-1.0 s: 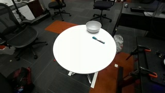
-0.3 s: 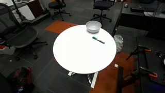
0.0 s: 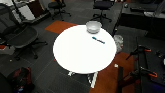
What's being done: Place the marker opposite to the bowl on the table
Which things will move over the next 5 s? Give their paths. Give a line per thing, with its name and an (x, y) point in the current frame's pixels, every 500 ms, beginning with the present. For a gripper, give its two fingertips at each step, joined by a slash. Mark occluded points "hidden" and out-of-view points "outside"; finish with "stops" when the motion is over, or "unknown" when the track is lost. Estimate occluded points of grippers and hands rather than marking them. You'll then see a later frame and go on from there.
gripper: (156, 3)/outside (139, 7)/(143, 14) (128, 14)/(128, 22) (121, 22)/(119, 29) (114, 27)/(110, 33) (107, 29)/(103, 35) (103, 30)/(99, 35) (101, 32)/(97, 37) (101, 35)/(97, 39) (100, 37)/(97, 41) (98, 38)/(97, 40)

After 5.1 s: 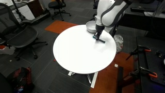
teal-capped marker: (99, 40) (98, 40) (94, 41) (91, 44) (87, 47) (83, 51) (79, 55) (77, 59) (78, 62) stops
gripper: (98, 39)/(97, 39) (97, 39)/(96, 40) (93, 40)/(92, 41) (89, 43)/(89, 44) (86, 47)/(86, 49) (82, 51)/(82, 53) (77, 55)/(78, 57) (75, 58)/(75, 61) (72, 53)/(73, 62) (70, 46)/(71, 57) (76, 34)/(77, 45)

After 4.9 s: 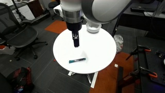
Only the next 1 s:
gripper: (75, 36)/(76, 47) (85, 24)/(88, 34) (95, 20)/(100, 31)

